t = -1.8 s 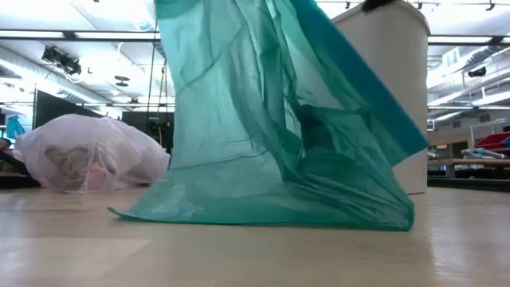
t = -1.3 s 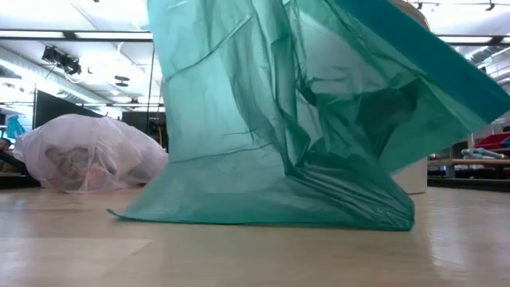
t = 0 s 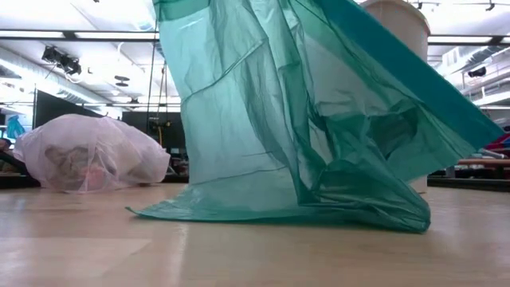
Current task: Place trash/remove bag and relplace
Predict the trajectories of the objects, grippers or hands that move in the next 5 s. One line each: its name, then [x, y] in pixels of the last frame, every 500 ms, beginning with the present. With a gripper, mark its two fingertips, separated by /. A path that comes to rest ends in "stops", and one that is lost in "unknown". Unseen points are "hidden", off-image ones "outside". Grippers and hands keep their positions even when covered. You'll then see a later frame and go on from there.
green plastic trash bag: [303, 110] [304, 111] [301, 112] [303, 111] [293, 110] [287, 110] [286, 111] [284, 112] [281, 113] [279, 114] [275, 114]
robot's right gripper: outside outside outside outside outside outside outside outside outside/[306, 2] outside/[306, 5] [305, 7]/[305, 7]

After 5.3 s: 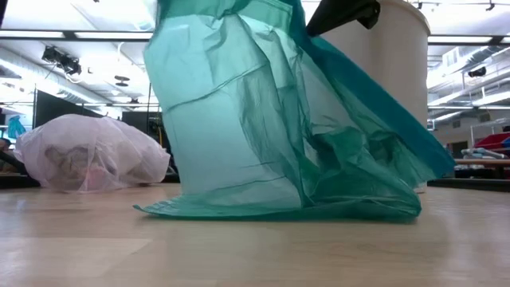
green plastic trash bag: [273, 114] [283, 122] [289, 129] [289, 130] [272, 136] [240, 150] [237, 156] stops
robot's left gripper: outside [264, 14]/[262, 10] [269, 14]/[269, 9] [270, 18]/[271, 13] [286, 10]/[288, 5] [231, 44]/[234, 42] outside [169, 64]/[173, 65] [167, 88]/[174, 93] [174, 109]/[182, 118] [179, 121]/[186, 129]
robot's right gripper: [305, 7]/[305, 7] [309, 15]/[309, 15] outside outside [297, 18]/[297, 28] [291, 50]/[292, 56] [292, 48]/[292, 55] [289, 48]/[290, 55] [291, 47]/[292, 54] stops

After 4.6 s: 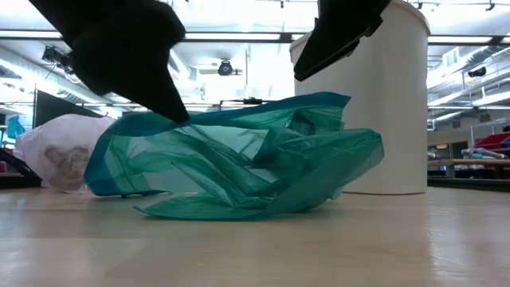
green plastic trash bag: [236, 156] [237, 160] [237, 152] [246, 124] [273, 86] [313, 64] [331, 65] [336, 69] [309, 69] [286, 96] [266, 130]
robot's left gripper: [176, 109]/[185, 118] [181, 123]/[185, 128] [193, 118]/[193, 118] [217, 40]/[217, 39] outside outside outside outside outside outside [237, 53]/[237, 53]
robot's right gripper: [292, 48]/[293, 54] [295, 45]/[295, 53] [298, 40]/[298, 49] outside outside outside outside outside outside outside outside

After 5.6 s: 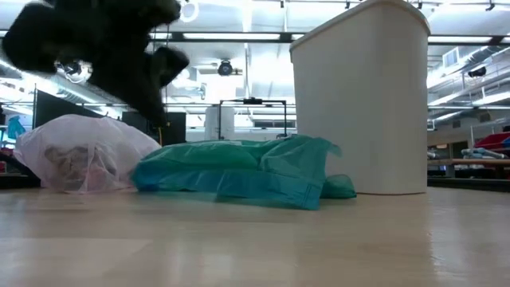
green plastic trash bag: [243, 171] [243, 171] [243, 171] [243, 171] [243, 171] [243, 171] [243, 171] [243, 171] [245, 171] [247, 171] [239, 149]
robot's left gripper: [164, 121]/[162, 121] [152, 162]/[149, 163] [188, 117]/[184, 115] [161, 151]/[158, 149] [138, 101]/[141, 94] [163, 135]/[166, 125] [179, 142]/[182, 135] [169, 146]/[171, 141] stops
robot's right gripper: outside outside outside [300, 18]/[298, 35] [276, 17]/[272, 37] outside/[273, 17] [277, 29]/[267, 44] [233, 71]/[234, 77] [209, 108]/[210, 107] [219, 139]/[220, 134] [229, 138]/[229, 138]

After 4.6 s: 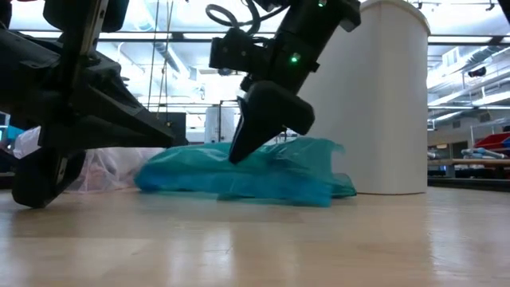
green plastic trash bag: [248, 171] [236, 143] [225, 116] [222, 83] [247, 10] [287, 2] [287, 2] [290, 1] [293, 0] [296, 0] [291, 0]
robot's left gripper: [168, 148]/[170, 144] [171, 142]/[173, 138] [161, 92]/[162, 88] [190, 84]/[190, 80] [226, 54]/[226, 53] outside outside outside outside outside outside
robot's right gripper: [226, 142]/[226, 139] [219, 120]/[219, 120] [203, 29]/[203, 29] [206, 5]/[206, 5] outside outside outside outside outside outside outside

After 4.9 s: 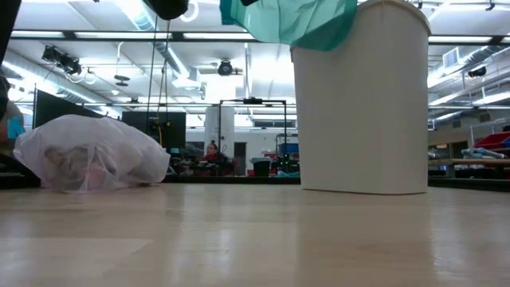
green plastic trash bag: [291, 0] [292, 0] [291, 1] [291, 2] [293, 3] [296, 3] [284, 28] [275, 57] [266, 85] [265, 91] [266, 90]
robot's left gripper: outside outside outside outside outside outside outside outside [260, 15]/[260, 15] stops

